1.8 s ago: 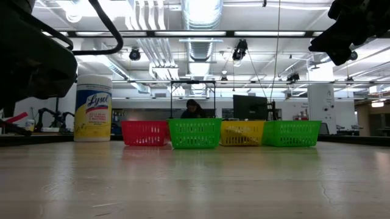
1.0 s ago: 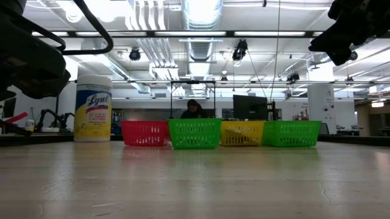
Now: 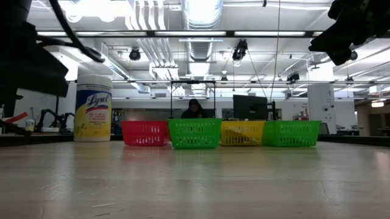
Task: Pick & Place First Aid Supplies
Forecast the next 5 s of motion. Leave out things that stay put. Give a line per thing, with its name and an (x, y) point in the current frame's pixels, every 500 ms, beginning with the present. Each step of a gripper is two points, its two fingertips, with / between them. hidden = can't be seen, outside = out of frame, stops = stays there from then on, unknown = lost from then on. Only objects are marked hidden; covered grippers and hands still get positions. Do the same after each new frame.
silver blister pack: hidden hidden hidden hidden hidden hidden (61, 116) (124, 63) (145, 65) (154, 77) (152, 87)
robot's left gripper: outside outside outside outside outside outside (45, 111)/(45, 111) (112, 62)/(112, 62) (136, 60)/(136, 60) (146, 69)/(146, 69) (148, 78)/(148, 78)

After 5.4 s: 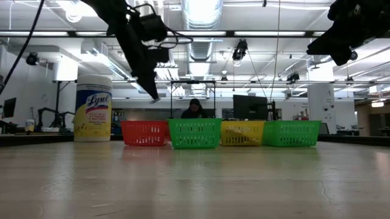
robot's left gripper: (154, 93)/(154, 93) (151, 120)/(151, 120) (149, 129)/(149, 129) (154, 124)/(154, 125) (142, 108)/(142, 108) (132, 84)/(133, 82) (136, 18)/(137, 10) (117, 8)/outside (95, 1)/outside (78, 8)/outside (90, 36)/(86, 29)

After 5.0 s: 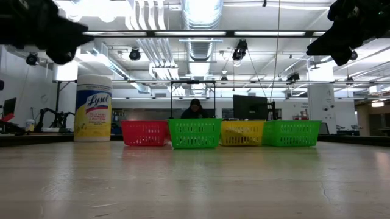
robot's left gripper: (90, 36)/(86, 29) (92, 46)/(88, 40) (91, 49)/(88, 44) (92, 63)/(89, 58) (94, 64)/(90, 59) stops
robot's right gripper: (308, 50)/(307, 54) (304, 39)/(304, 43) (305, 38)/(304, 43) (303, 72)/(303, 75) (300, 67)/(299, 71) (298, 73)/(298, 77) (298, 79)/(297, 81) stops

